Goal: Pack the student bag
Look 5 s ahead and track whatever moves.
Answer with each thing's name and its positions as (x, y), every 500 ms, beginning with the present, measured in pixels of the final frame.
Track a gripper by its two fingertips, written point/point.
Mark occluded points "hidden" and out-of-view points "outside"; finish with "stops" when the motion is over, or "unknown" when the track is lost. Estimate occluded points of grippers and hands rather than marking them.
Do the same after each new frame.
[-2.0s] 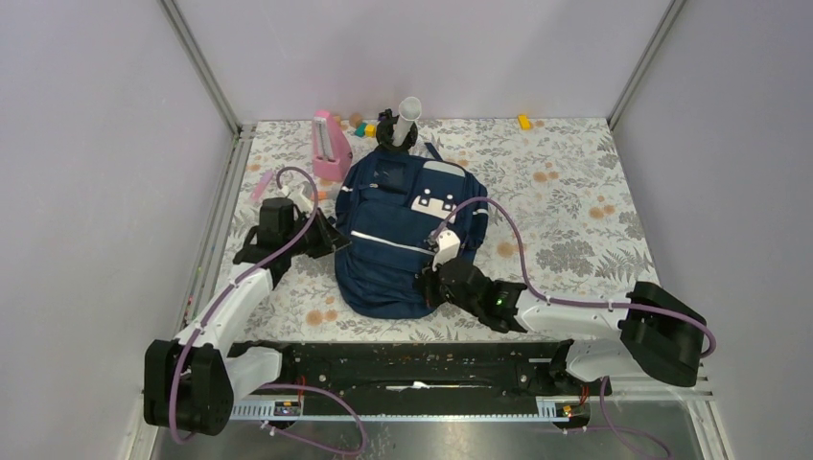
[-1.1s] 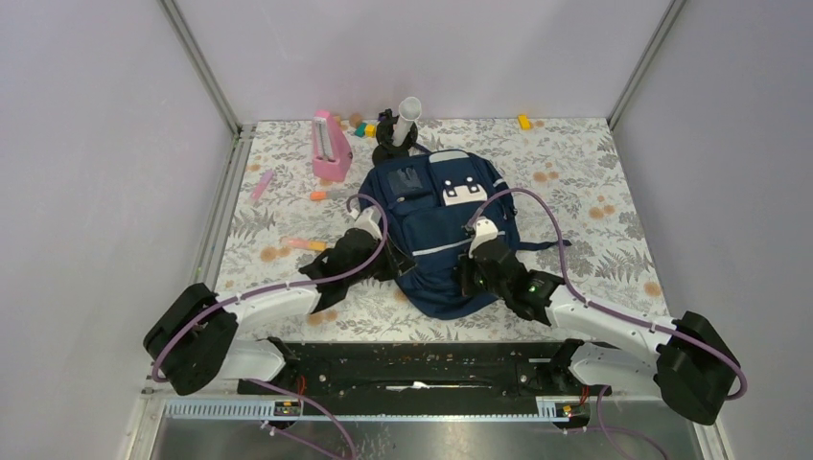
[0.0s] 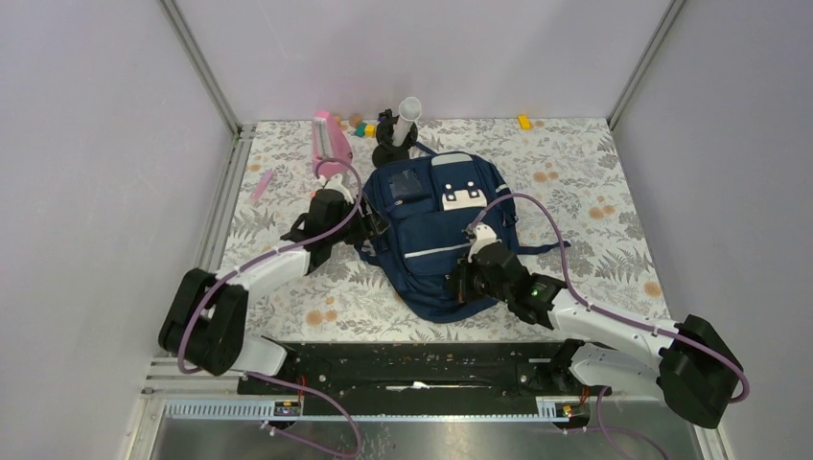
robot's left gripper: (371, 229)/(388, 224) (391, 223)/(394, 222) (389, 228)/(396, 224) (396, 229)/(397, 228) (398, 232)/(399, 231) (398, 231)/(399, 230) (393, 228)/(394, 228) (394, 232)/(395, 231) (373, 232)/(398, 229) (354, 236)/(384, 238) (375, 286)/(400, 302)
robot's right gripper: (446, 286)/(446, 286) (447, 285)/(447, 285) (447, 285)/(447, 285) (447, 286)/(447, 286) (429, 290)/(429, 290) (414, 284)/(414, 284) (399, 283)/(399, 283) (375, 271)/(396, 269) (457, 243)/(486, 246) (485, 253)/(510, 264) (482, 254)/(503, 266)

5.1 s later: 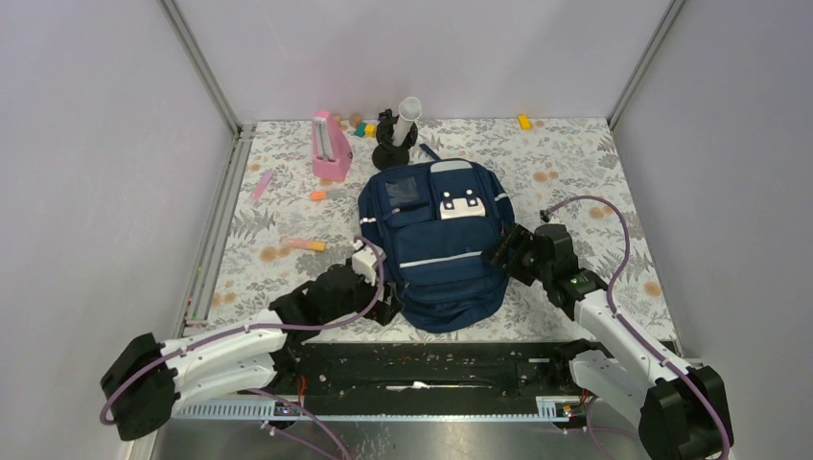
robot's left gripper: (377, 288)/(402, 304) (391, 281)/(411, 292) (402, 286)/(402, 286) (396, 283)/(396, 283) (396, 283)/(396, 284) (395, 283)/(396, 283) (395, 282)/(396, 282) (394, 281)/(395, 281) (388, 275)/(389, 275) (382, 258)/(383, 258) (372, 241)/(395, 250)
robot's right gripper: (482, 254)/(502, 266) (483, 254)/(502, 266) (483, 254)/(502, 265) (484, 255)/(499, 264) (488, 263)/(501, 272) (487, 267)/(497, 274) (491, 276)/(502, 284) (487, 278)/(493, 283) (490, 275)/(490, 275) stops

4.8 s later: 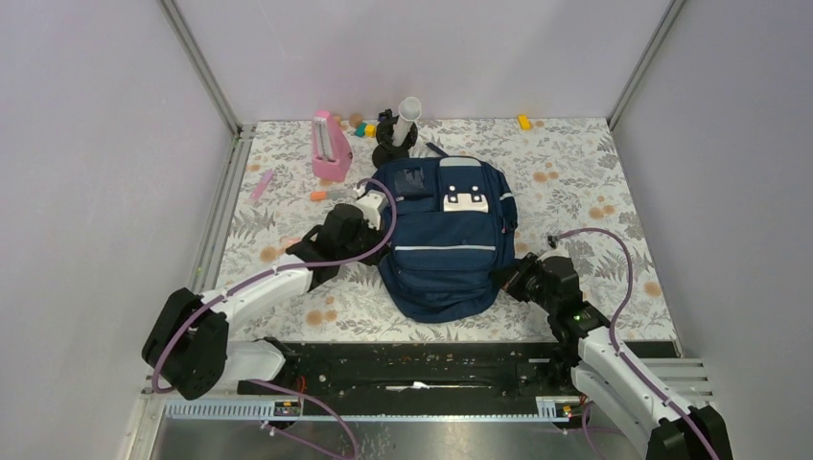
robot's left gripper: (386, 248)/(388, 248) (390, 224)/(421, 248) (411, 251)/(427, 287) (406, 240)/(423, 274) (403, 224)/(424, 258) (417, 238)/(417, 238) (417, 237)/(417, 238) (417, 239)/(418, 240) (418, 237)/(419, 238) (403, 218)/(426, 249) (324, 233)/(359, 226)
robot's right gripper: (492, 273)/(492, 273) (497, 275)/(497, 275) (497, 274)/(497, 274) (497, 273)/(497, 273) (497, 273)/(497, 273) (496, 268)/(506, 273) (486, 259)/(504, 250) (475, 255)/(493, 240) (477, 237)/(487, 229) (483, 230)/(483, 230) (485, 232)/(485, 232)

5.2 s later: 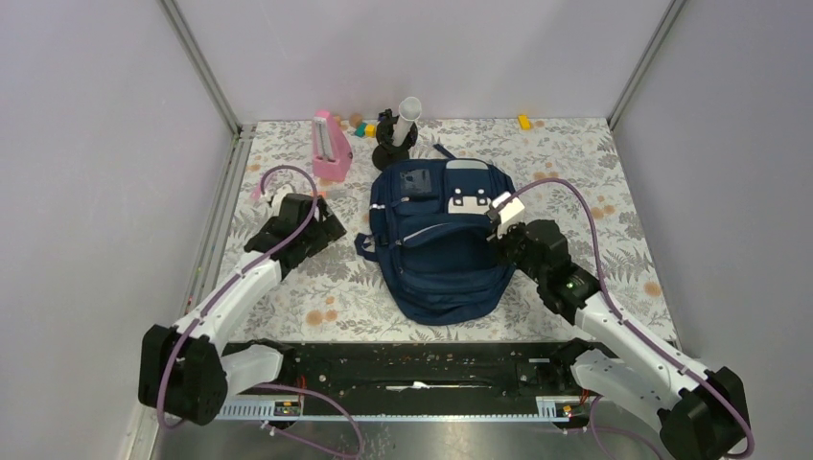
peach highlighter with yellow-orange cap: hidden (304, 244) (306, 244) hidden hidden hidden (348, 280) (350, 280) (365, 272) hidden hidden
robot's left gripper: (309, 249)/(339, 229) (305, 259)/(324, 234) (306, 255)/(320, 233) (309, 251)/(315, 243) (327, 252)/(334, 248) (350, 270)/(358, 269) (354, 277)/(364, 276) (361, 274)/(368, 273) (352, 282)/(359, 282) (384, 287)/(390, 292) (433, 271)/(437, 278)

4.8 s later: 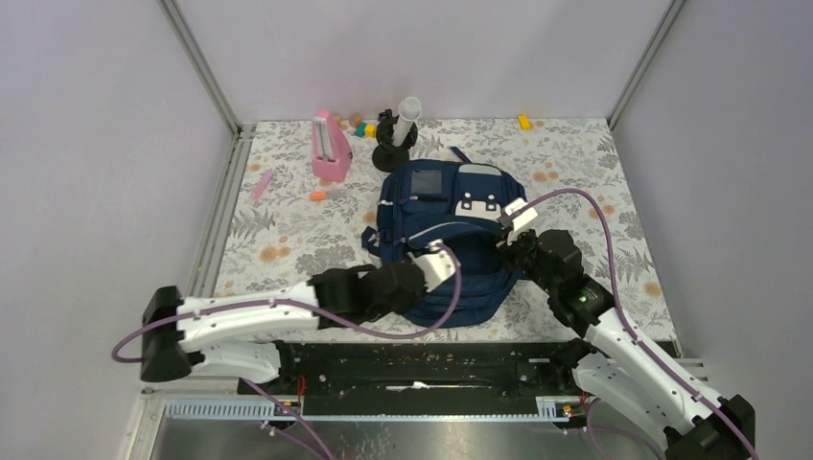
robot's left gripper: (416, 277)/(421, 284) (437, 252)/(440, 260) (438, 233)/(448, 258) (428, 237)/(442, 265) (391, 234)/(417, 253) (348, 208)/(378, 197) (340, 218)/(360, 197) (328, 210)/(342, 186) (324, 205)/(336, 182) (331, 196)/(335, 189) (340, 196)/(344, 192)

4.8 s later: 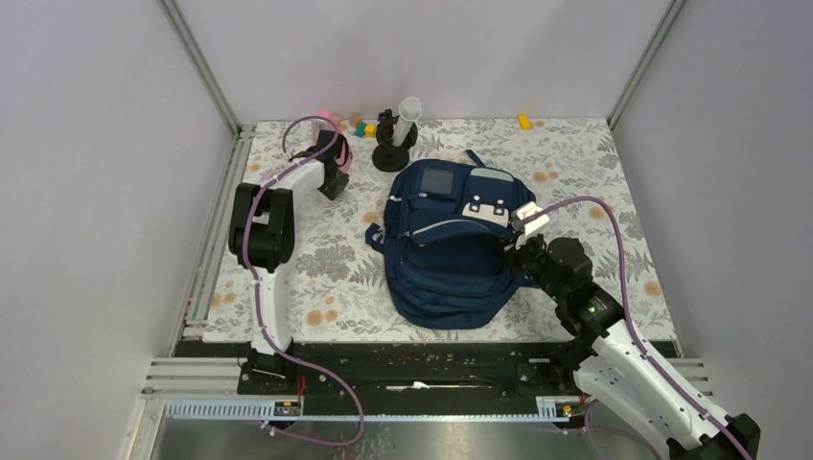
robot's left gripper: (336, 195)/(340, 190) (344, 207)/(349, 204) (352, 245)/(360, 242) (348, 251)/(361, 246) (351, 253)/(360, 251) (352, 259)/(359, 258) (361, 266)/(368, 265) (399, 289)/(407, 290) (432, 267)/(439, 272) (438, 252)/(442, 259) (440, 235)/(450, 257)

